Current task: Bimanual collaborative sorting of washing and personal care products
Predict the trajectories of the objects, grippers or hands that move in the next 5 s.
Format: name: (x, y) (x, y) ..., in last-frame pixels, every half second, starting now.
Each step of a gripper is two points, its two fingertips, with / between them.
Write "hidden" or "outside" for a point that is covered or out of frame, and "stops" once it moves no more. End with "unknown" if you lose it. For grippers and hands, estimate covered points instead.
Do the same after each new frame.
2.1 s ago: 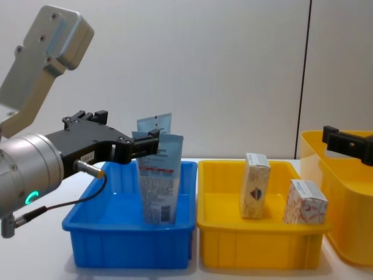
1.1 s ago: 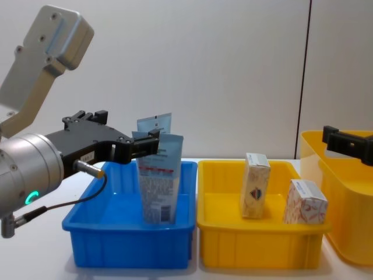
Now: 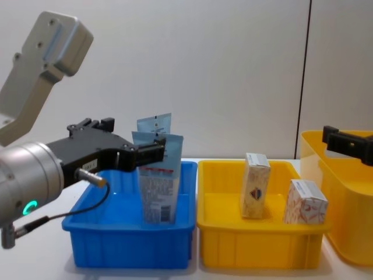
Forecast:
left gripper: (162, 147)/(110, 125) (156, 164)/(107, 145) (150, 182)/(105, 164) (155, 187)/(112, 173) (166, 185)/(125, 174) (175, 189)/(135, 181) (180, 202)/(141, 193) (178, 208)/(139, 198) (182, 205)/(143, 195) (186, 198)/(147, 190) (186, 203)/(148, 193)

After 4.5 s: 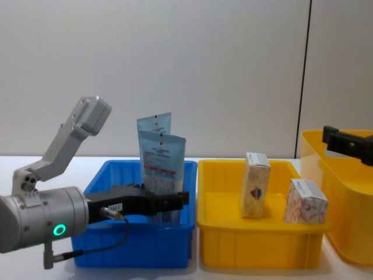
light blue cleanser tube: (163, 179) (163, 178) (164, 177) (159, 175) (157, 169) (150, 145) (161, 114) (183, 91) (221, 87) (247, 86) (253, 85)
left gripper: (186, 198)/(147, 190) (186, 203)/(148, 193) (189, 199)/(154, 191) (185, 193)/(160, 189) (182, 186)/(163, 183) (174, 157)/(156, 154) (186, 127)/(168, 125) (210, 105)/(190, 104) (250, 101)/(228, 101) (277, 101)/(255, 100) (284, 100)/(261, 100)
right gripper: (326, 135)/(372, 123) (326, 135)/(372, 123) (326, 135)/(372, 123) (326, 135)/(372, 123) (326, 135)/(372, 123) (326, 135)/(372, 123) (326, 135)/(372, 123) (326, 135)/(372, 123) (324, 134)/(371, 123) (309, 133)/(360, 124) (290, 145)/(336, 129)

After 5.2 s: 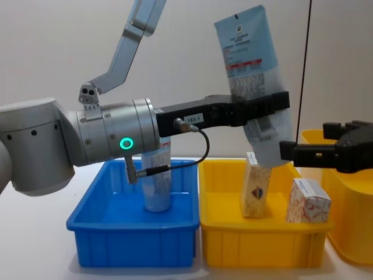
light blue cleanser tube: (255, 85) (256, 85) (257, 85) (257, 85) (258, 84) (258, 83) (291, 67) (344, 42) hidden hidden hidden
left gripper: (287, 100)/(264, 100) (288, 100)/(265, 100) (288, 100)/(266, 100) (288, 100)/(266, 100) (291, 101)/(265, 99) (294, 101)/(265, 99) (296, 102)/(264, 98) stops
right gripper: (283, 150)/(326, 131) (268, 156)/(309, 130) (248, 163)/(292, 138) (242, 165)/(287, 140) (244, 162)/(280, 142) (246, 160)/(274, 145) (272, 140)/(300, 128) (321, 113)/(346, 102) outside outside outside

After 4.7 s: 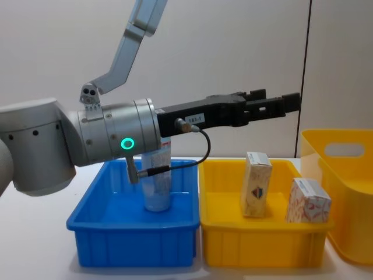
light blue cleanser tube: hidden hidden (370, 192) (371, 202) (372, 205) stops
left gripper: (298, 102)/(263, 97) (298, 102)/(263, 97) (298, 102)/(263, 97) (298, 102)/(263, 97) (296, 104)/(261, 98) (282, 116)/(245, 108) (258, 130)/(218, 119) (231, 141)/(189, 127) (203, 145)/(158, 128) (173, 143)/(123, 123) (163, 142)/(112, 120)
right gripper: outside outside outside (372, 155)/(372, 143) (372, 125)/(372, 115) (372, 87)/(372, 78) (357, 94)/(372, 84) (331, 128)/(372, 116) (326, 135)/(372, 123) (326, 135)/(372, 123) (329, 160)/(372, 147)

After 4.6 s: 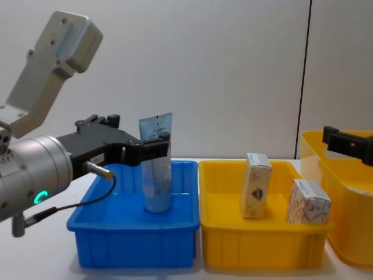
left gripper: (167, 142)/(116, 121) (162, 141)/(111, 120) (158, 140)/(105, 118) stops
right gripper: (326, 135)/(372, 123) (330, 166)/(372, 154) (334, 198)/(372, 185) (328, 217)/(369, 203) (314, 228)/(361, 213) (302, 234)/(354, 219) (296, 223)/(349, 211) (289, 218)/(343, 207) (282, 217)/(336, 207) (275, 216)/(329, 207) (277, 215)/(328, 205)

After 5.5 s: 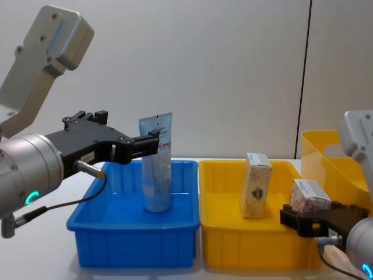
white and pink patterned soap box: (308, 206) (310, 206) (310, 205) (309, 192) (309, 138) hidden hidden hidden hidden (369, 192) hidden
right gripper: (284, 213)/(329, 206) (296, 211)/(330, 206) (298, 208)/(330, 205) (299, 192)/(332, 190) (303, 129)/(335, 127) outside outside outside outside outside outside

